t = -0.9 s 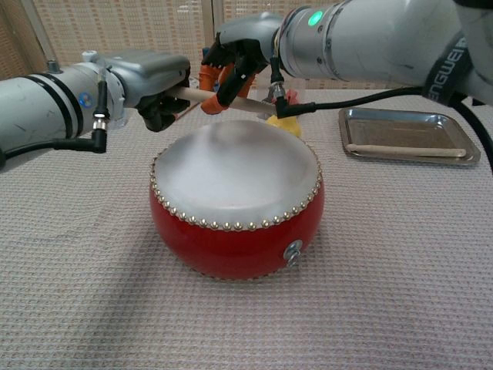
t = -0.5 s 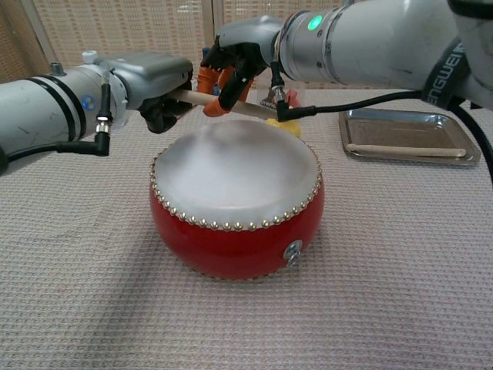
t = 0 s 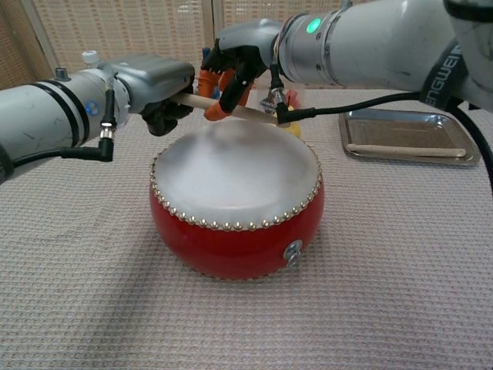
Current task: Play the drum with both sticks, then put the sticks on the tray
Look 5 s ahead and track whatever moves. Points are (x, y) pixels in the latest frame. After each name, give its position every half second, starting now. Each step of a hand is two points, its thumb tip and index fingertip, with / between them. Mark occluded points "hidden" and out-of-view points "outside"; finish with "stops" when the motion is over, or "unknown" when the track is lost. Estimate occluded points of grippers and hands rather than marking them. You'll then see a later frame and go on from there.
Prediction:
wooden drumstick: (211, 105) (208, 101) (204, 93) (202, 89) (200, 86) (194, 86) (203, 76) (254, 56) (328, 50) (397, 68) (418, 94)
left robot hand: (173, 123)/(188, 110) (169, 120)/(183, 107) (165, 117)/(177, 111) (166, 116)/(186, 104) (162, 117)/(208, 59) (156, 122)/(202, 51) (146, 112)/(190, 38) (99, 101)/(134, 24) (56, 99)/(87, 17) (25, 102)/(52, 18) (10, 102)/(34, 18)
right robot hand: (208, 115)/(205, 95) (207, 113)/(209, 96) (208, 108)/(212, 88) (205, 103)/(213, 83) (201, 99)/(210, 80) (205, 97)/(211, 76) (206, 89)/(215, 69) (254, 69)/(262, 47) (324, 64)/(332, 41) (390, 80)/(397, 60) (412, 104)/(418, 87)

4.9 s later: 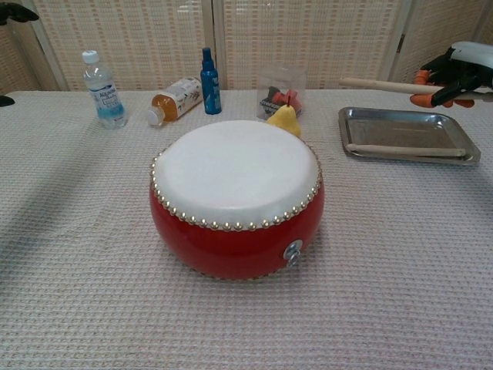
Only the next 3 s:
wooden drumstick: (420, 89) (410, 114) (415, 122) (422, 128) (426, 133) stops
left robot hand: (12, 102)/(36, 18) (2, 104)/(25, 20) (0, 108)/(15, 24) outside outside outside outside
right robot hand: (413, 99)/(420, 82) (407, 122)/(412, 106) (413, 129)/(419, 115) (423, 123)/(424, 90) (442, 117)/(436, 64) (461, 113)/(451, 47) outside

